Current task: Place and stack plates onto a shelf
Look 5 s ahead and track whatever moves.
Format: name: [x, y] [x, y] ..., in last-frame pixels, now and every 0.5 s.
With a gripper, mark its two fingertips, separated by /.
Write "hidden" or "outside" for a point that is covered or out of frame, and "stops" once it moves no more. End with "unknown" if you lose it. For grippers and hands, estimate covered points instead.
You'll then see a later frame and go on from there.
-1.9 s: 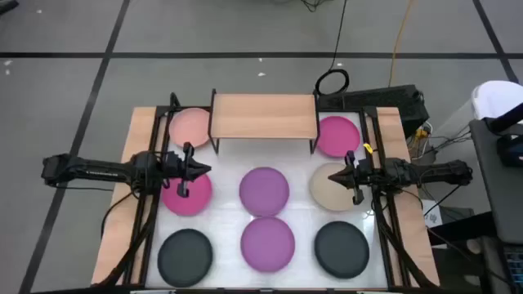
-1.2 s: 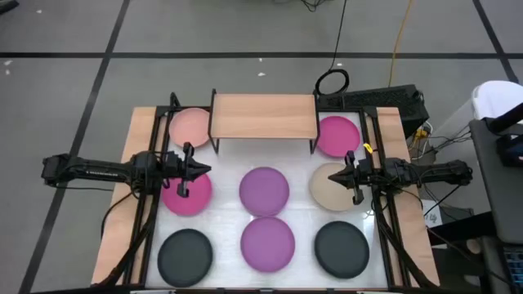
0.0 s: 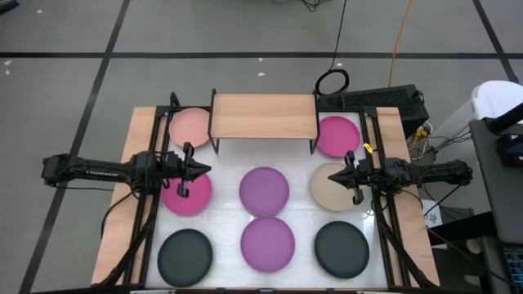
robot's right gripper: [328, 179]/[328, 179] [328, 179]/[328, 179] [328, 179]/[328, 179] [327, 179]/[327, 179] [329, 177]/[329, 177] [340, 165]/[340, 165] [336, 167]/[336, 167] [325, 164]/[325, 164] [320, 161]/[320, 161] [322, 165]/[324, 159] [316, 189]/[317, 180]

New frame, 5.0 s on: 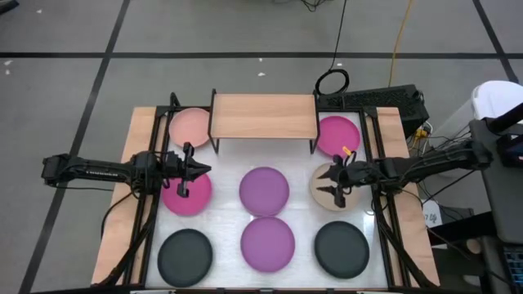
beige plate: [335, 186] [335, 186] [335, 186] [336, 185] [327, 179] [316, 181] [306, 172] [300, 134] [295, 107] [289, 114] [289, 112]
robot's right gripper: [316, 189]/[317, 180] [317, 201]/[317, 192] [318, 203]/[318, 195] [316, 203]/[317, 196] [317, 203]/[317, 200] [317, 202]/[317, 202] [312, 195]/[312, 195] [300, 157]/[300, 157] [289, 132]/[289, 132] stops

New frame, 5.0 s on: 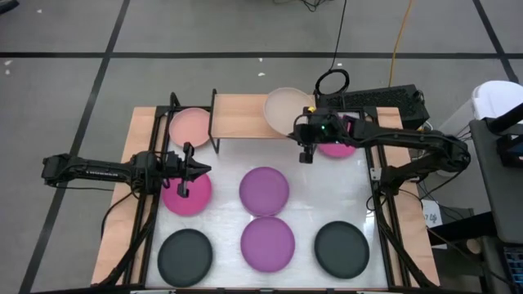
robot's left gripper: [211, 169]/[211, 170] [211, 169]/[211, 170] [211, 169]/[211, 170] [211, 169]/[211, 170] [211, 169]/[211, 170] [211, 169]/[211, 170] [209, 166]/[209, 167] [203, 161]/[203, 162] [200, 149]/[200, 150] [214, 154]/[214, 155] [215, 163]/[215, 164]
robot's right gripper: [288, 136]/[288, 136] [286, 137]/[286, 137] [283, 141]/[284, 135] [291, 151]/[292, 143] [306, 193]/[303, 185] [311, 193]/[308, 185] [310, 191]/[308, 183] stops

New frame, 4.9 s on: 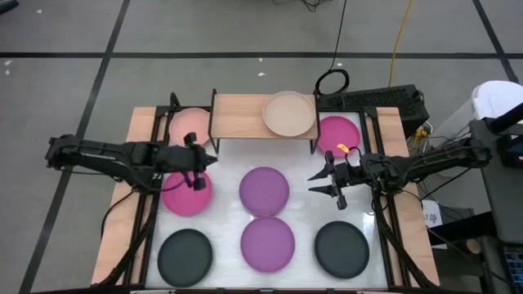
robot's left gripper: [217, 160]/[218, 161] [209, 176]/[210, 177] [207, 178]/[207, 178] [216, 197]/[216, 201] [209, 199]/[210, 203] [207, 200]/[208, 204] [202, 199]/[203, 202] [198, 196]/[200, 199] [201, 200]/[205, 207] [208, 205]/[212, 213] [202, 206]/[207, 213]

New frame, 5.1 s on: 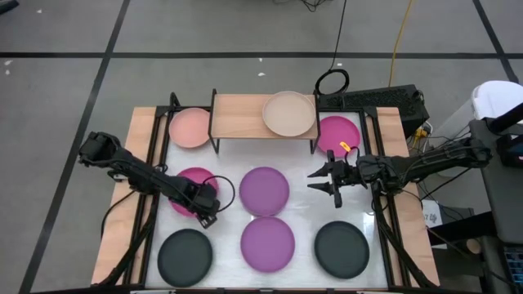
bright pink plate: [194, 192] [200, 188] [248, 164] [274, 101] [283, 104] [289, 107] stops
robot's left gripper: [202, 206]/[206, 213] [211, 208]/[211, 208] [240, 187]/[240, 187] [265, 130]/[265, 130] [284, 121]/[284, 124] [281, 116]/[280, 126] [254, 101]/[259, 114] [231, 128]/[235, 141] [230, 154]/[234, 165] stops
robot's right gripper: [308, 185]/[307, 177] [307, 185]/[307, 177] [307, 184]/[307, 177] [307, 184]/[306, 176] [307, 184]/[306, 177] [307, 184]/[307, 177] [308, 185]/[307, 177] [308, 185]/[307, 178] [308, 186]/[307, 178] [313, 169]/[314, 162] [328, 161]/[330, 154]

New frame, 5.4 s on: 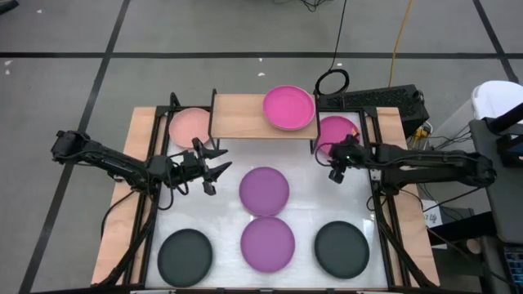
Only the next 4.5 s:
magenta plate: [337, 136] [337, 136] [338, 135] [342, 131] [339, 105] [311, 91] [288, 97] [287, 103] [288, 106] [288, 108]
robot's right gripper: [328, 160]/[331, 155] [328, 155]/[332, 150] [329, 154]/[330, 152] [330, 144]/[330, 144] [331, 120]/[331, 120] [303, 111]/[303, 111] [278, 120]/[278, 120] [284, 122]/[284, 122] [283, 125]/[285, 119] [284, 129]/[287, 121]

